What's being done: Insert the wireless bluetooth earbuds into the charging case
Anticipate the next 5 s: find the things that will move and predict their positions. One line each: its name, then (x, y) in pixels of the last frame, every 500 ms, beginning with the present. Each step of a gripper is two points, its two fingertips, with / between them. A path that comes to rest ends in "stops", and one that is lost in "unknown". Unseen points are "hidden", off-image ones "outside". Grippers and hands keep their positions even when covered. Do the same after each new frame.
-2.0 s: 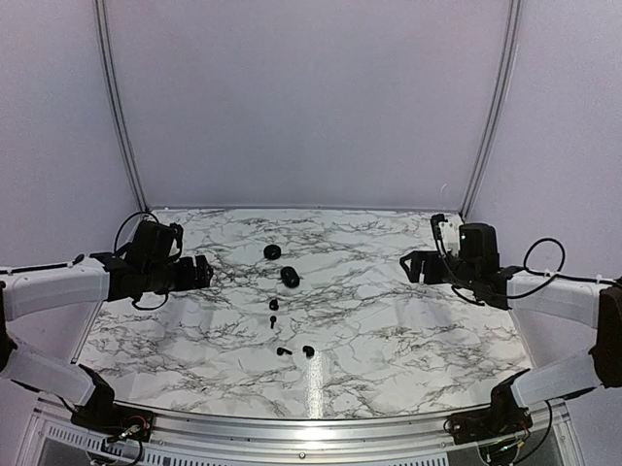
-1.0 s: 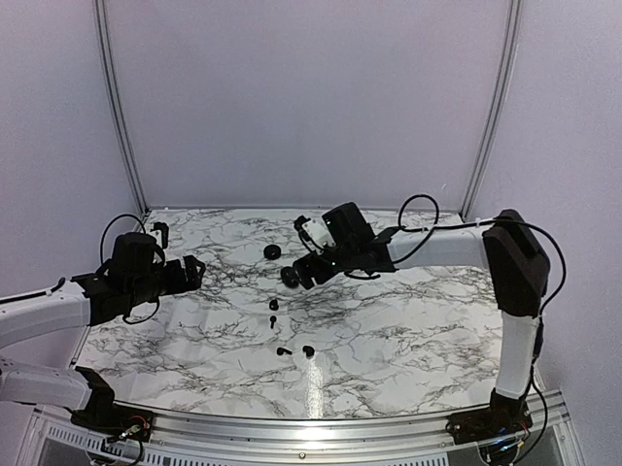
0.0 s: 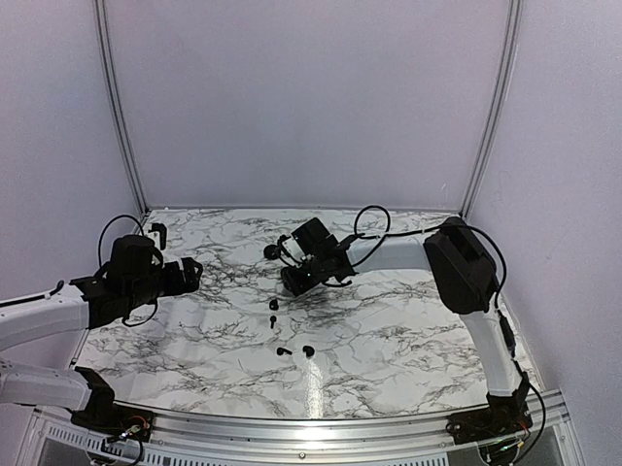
black oval charging case: (290, 278) (298, 282) (312, 271) hidden (294, 316) (289, 316) (286, 314) (284, 309) (282, 306) (273, 311) (257, 315)
robot's left gripper: (167, 273)/(201, 268) (171, 272)/(204, 268) (196, 275)/(219, 272) (234, 308)/(245, 312) (264, 316)/(269, 328) (278, 318)/(281, 326) (282, 314)/(285, 321) (282, 312)/(285, 318) (282, 311)/(284, 314) (269, 317)/(270, 323) (255, 315)/(255, 325)
robot's right gripper: (289, 286)/(304, 277) (301, 289)/(312, 281) (312, 289)/(321, 274) (309, 318)/(315, 296) (305, 331)/(310, 308) (298, 334)/(302, 311) (294, 332)/(299, 309) (292, 326)/(298, 303) (292, 322)/(298, 298) (294, 320)/(314, 264) (272, 325)/(288, 275)

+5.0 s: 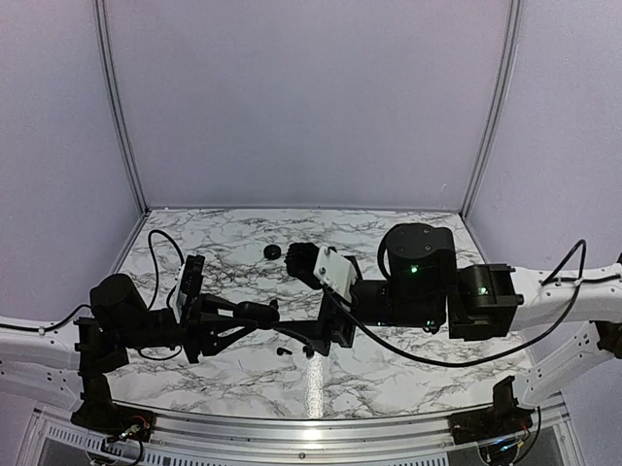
black oval charging case: (257, 315) (258, 322) (263, 326) (262, 323) (259, 321) (259, 320) (249, 312) (231, 300) (224, 308) (227, 332) (226, 345)
robot's left gripper: (255, 315)/(255, 324) (257, 322)/(256, 334) (260, 326)/(260, 338) (260, 325)/(260, 335) (257, 322)/(257, 333) (256, 324)/(255, 335) (254, 319)/(254, 329) (230, 305)/(232, 313) (222, 312)/(224, 320) (227, 336)/(227, 347) (223, 346)/(223, 357)
robot's right gripper: (274, 323)/(291, 272) (264, 324)/(281, 280) (273, 300)/(292, 263) (281, 288)/(298, 250) (264, 322)/(271, 284) (263, 312)/(275, 275) (267, 312)/(275, 273) (310, 300)/(324, 278) (304, 299)/(318, 284) (297, 306)/(309, 292) (306, 321)/(316, 310)

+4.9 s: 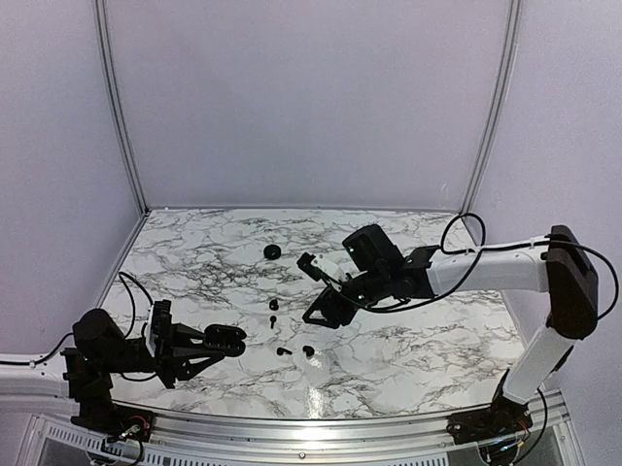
black oval charging case: (224, 340) (235, 365) stops
robot's left gripper: (223, 343)/(222, 354) (232, 366)/(230, 378) stops
robot's right gripper: (306, 319)/(315, 307) (306, 332)/(315, 321) (311, 339)/(319, 330) (312, 338)/(319, 331) (310, 345)/(316, 337) (305, 349)/(311, 342) (306, 349)/(307, 347) (305, 351)/(307, 348) (306, 351)/(306, 350) (305, 352)/(305, 352) (307, 324)/(307, 324)

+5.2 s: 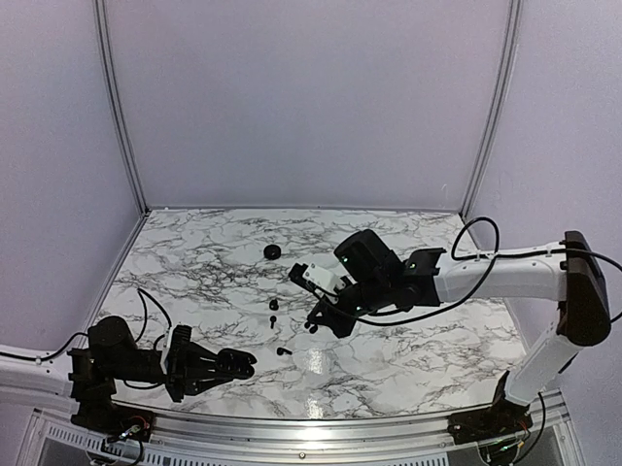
black rounded earbud: (311, 327) (303, 325) (280, 341) (257, 340) hidden hidden hidden hidden hidden hidden hidden
robot's right gripper: (310, 320)/(310, 320) (302, 318)/(302, 318) (279, 335)/(279, 335) (255, 328)/(255, 328) (240, 334)/(240, 334) (232, 351)/(232, 351) (228, 347)/(228, 347) (226, 352)/(226, 352) (225, 358)/(225, 358) (221, 364)/(221, 364) (219, 364)/(219, 364)

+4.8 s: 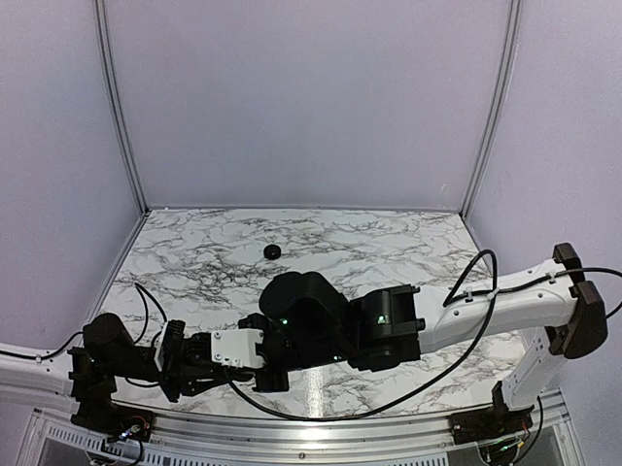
black oval charging case: (232, 366) (232, 366) (232, 366) (233, 364) (233, 361) (233, 355) (232, 347) (228, 335) stops
robot's left gripper: (232, 365)/(230, 377) (232, 364)/(230, 377) (232, 364)/(231, 377) (232, 363)/(231, 375) (233, 360)/(232, 373) (233, 360)/(232, 372) (230, 349)/(230, 361) (226, 337)/(227, 348) stops
robot's right gripper: (219, 365)/(219, 365) (220, 364)/(220, 364) (221, 370)/(221, 359) (230, 361)/(231, 348) (234, 360)/(235, 355) (235, 363)/(235, 359) (236, 354)/(237, 339) (273, 272)/(278, 265) (262, 308)/(267, 302) (268, 310)/(272, 305) (277, 302)/(281, 299)

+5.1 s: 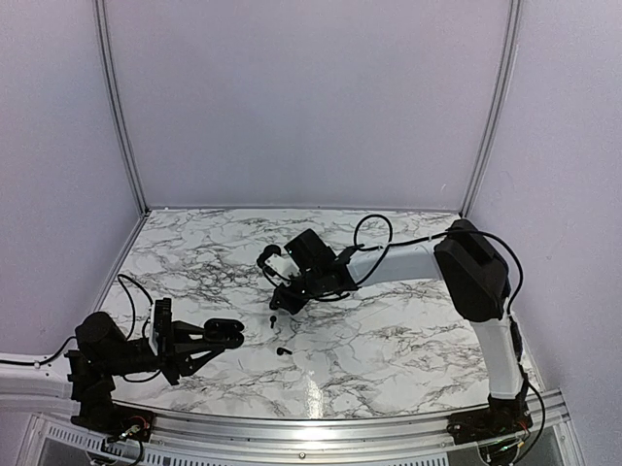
black oval charging case: (224, 334) (224, 333) (224, 333) (224, 333) (224, 333) (224, 333) (224, 333) (223, 333) (223, 334) (224, 343) (225, 348)
black rounded earbud: (274, 305) (274, 305) (274, 305) (274, 304) (279, 301) (279, 301) (279, 301) (278, 301) (282, 295) (288, 286) (247, 339)
robot's left gripper: (221, 335)/(222, 346) (221, 335)/(222, 346) (221, 335)/(222, 346) (221, 335)/(222, 346) (221, 335)/(222, 346) (221, 335)/(223, 346) (221, 335)/(222, 346) (220, 334)/(222, 345) (220, 334)/(221, 345) (221, 346)/(220, 358) (224, 348)/(223, 361)
robot's right gripper: (275, 304)/(279, 300) (272, 307)/(276, 303) (272, 307)/(277, 302) (275, 305)/(281, 299) (282, 304)/(286, 301) (281, 305)/(286, 300) (281, 305)/(287, 300) (279, 301)/(282, 298) (284, 302)/(286, 300) (298, 272)/(299, 270) (251, 346)/(251, 343)

